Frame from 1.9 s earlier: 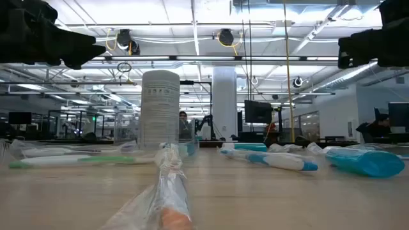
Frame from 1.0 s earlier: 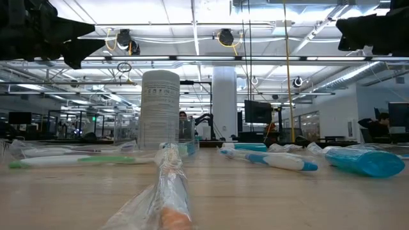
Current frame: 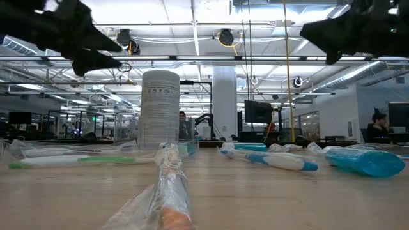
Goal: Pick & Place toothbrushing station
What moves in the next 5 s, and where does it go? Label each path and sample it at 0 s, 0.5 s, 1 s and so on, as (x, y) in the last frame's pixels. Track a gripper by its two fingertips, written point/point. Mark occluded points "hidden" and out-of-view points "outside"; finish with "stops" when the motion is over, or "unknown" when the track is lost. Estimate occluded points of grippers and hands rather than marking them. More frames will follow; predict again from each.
wrapped white and purple toothbrush: (75, 150) (75, 150) (75, 150) (75, 150) (76, 147) (79, 140) (114, 93) (134, 59) (135, 62) (132, 73) (134, 93)
robot's left gripper: (124, 67)/(124, 54) (115, 111)/(121, 105) (105, 144)/(112, 144) (110, 145)/(116, 146) (110, 147)/(111, 147) (113, 140)/(113, 140) (145, 73)/(145, 73) (152, 36)/(152, 36) (128, 57)/(128, 57) (137, 60)/(137, 60) (138, 81)/(138, 81)
robot's right gripper: (301, 38)/(299, 42) (284, 69)/(283, 73) stops

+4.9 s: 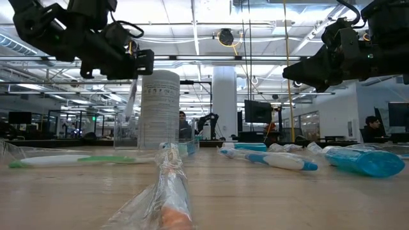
wrapped white and purple toothbrush: (134, 89) (134, 107) (139, 110) (140, 111) stops
robot's left gripper: (137, 77)/(138, 77) (139, 84)/(140, 84) (143, 85)/(144, 85) (142, 93)/(143, 93) (145, 90)/(153, 93) (138, 45)/(147, 45) (135, 25)/(137, 16) (140, 31)/(143, 19) (144, 38)/(147, 25) stops
robot's right gripper: (283, 71)/(282, 74) (283, 71)/(282, 74) (283, 71)/(282, 74) (283, 71)/(282, 74) (283, 72)/(282, 75) (283, 70)/(282, 74) (283, 51)/(282, 53) (263, 28)/(261, 30) (238, 74)/(236, 75) (224, 133)/(222, 129) (231, 145)/(231, 141)

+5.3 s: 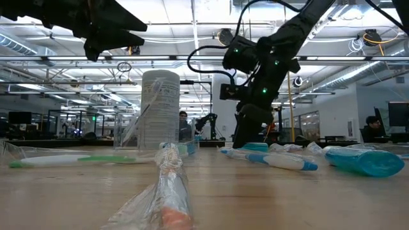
small blue mouthwash bottle: (247, 148) (244, 147) (236, 145) (228, 134) (219, 111) (215, 95) (212, 81) (213, 79) (214, 74) (216, 72) (213, 75)
robot's left gripper: (144, 40)/(146, 27) (144, 40)/(146, 27) (144, 41)/(146, 28) (144, 41)/(146, 28) (144, 41)/(146, 28) (154, 37)/(153, 33) (190, 31)/(188, 32) (200, 50)/(194, 58) (204, 55)/(194, 63) (207, 55)/(202, 58) (205, 57)/(201, 60)
robot's right gripper: (235, 149)/(235, 146) (235, 151)/(235, 149) (226, 146)/(227, 144) (217, 132)/(219, 132) (207, 103)/(208, 104) (196, 56)/(193, 63) (197, 58)/(194, 65) (200, 54)/(196, 62) (202, 50)/(197, 58) stops

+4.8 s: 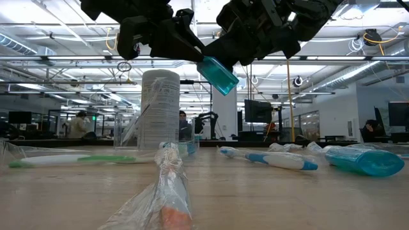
small blue mouthwash bottle: (216, 73) (209, 79) (202, 86) (185, 89) (166, 93) (150, 98) (149, 113) (145, 121) (143, 127) stops
clear plastic holder: (135, 131) (135, 131) (135, 131) (135, 131) (135, 131) (135, 131) (135, 131) (130, 131) stops
robot's left gripper: (207, 55)/(202, 59) (205, 55)/(201, 58) (199, 65)/(194, 68) (167, 56)/(164, 55) (165, 67)/(166, 67) (150, 88)/(151, 88) (149, 102)/(150, 103) (146, 110)/(147, 111) (143, 113)/(144, 115) (152, 105)/(153, 107) (158, 89)/(158, 88)
robot's right gripper: (201, 49)/(196, 57) (201, 50)/(196, 58) (198, 57)/(194, 68) (211, 81)/(207, 91) (218, 91)/(213, 100) (217, 91)/(213, 100) (217, 91)/(213, 100) (217, 91)/(213, 100) (218, 91)/(212, 99) (217, 91)/(212, 99) (207, 77)/(202, 84)

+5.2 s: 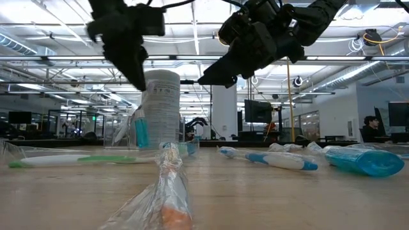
wrapped dark purple toothbrush: (286, 149) (286, 149) (286, 149) (286, 149) (286, 149) (274, 135) (255, 111) (235, 88) (212, 79) (185, 80) (180, 91)
robot's left gripper: (141, 91)/(138, 90) (126, 84)/(121, 86) (125, 65)/(120, 64) (121, 66)/(117, 64) (121, 65)/(116, 65) (130, 56)/(126, 58) (133, 58)/(130, 61) (133, 59)/(131, 61) (135, 57)/(135, 56) (135, 54)/(133, 52) (143, 39)/(143, 34)
robot's right gripper: (205, 73)/(200, 81) (231, 81)/(225, 88) (279, 127)/(270, 123) (279, 133)/(271, 129) (289, 148)/(276, 142) (291, 158)/(279, 155) (284, 155)/(284, 155) (235, 94)/(235, 94) (196, 23)/(196, 24) (184, 42)/(184, 43) (179, 64)/(179, 64)

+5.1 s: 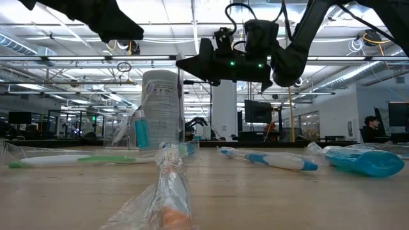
wrapped dark purple toothbrush: (180, 93) (181, 98) (181, 102) (181, 104) (181, 107) (179, 109) stops
robot's left gripper: (144, 37)/(144, 32) (144, 37)/(144, 32) (144, 37)/(144, 32) (144, 36)/(144, 32) (141, 44)/(141, 38) (120, 68)/(121, 59) (89, 82)/(90, 74) outside outside outside (24, 132)/(26, 131)
robot's right gripper: (179, 64)/(179, 64) (179, 74)/(180, 74) (179, 73)/(180, 74) (178, 81)/(180, 83) (184, 78)/(190, 81) (210, 54)/(213, 58) (214, 57)/(219, 59) stops

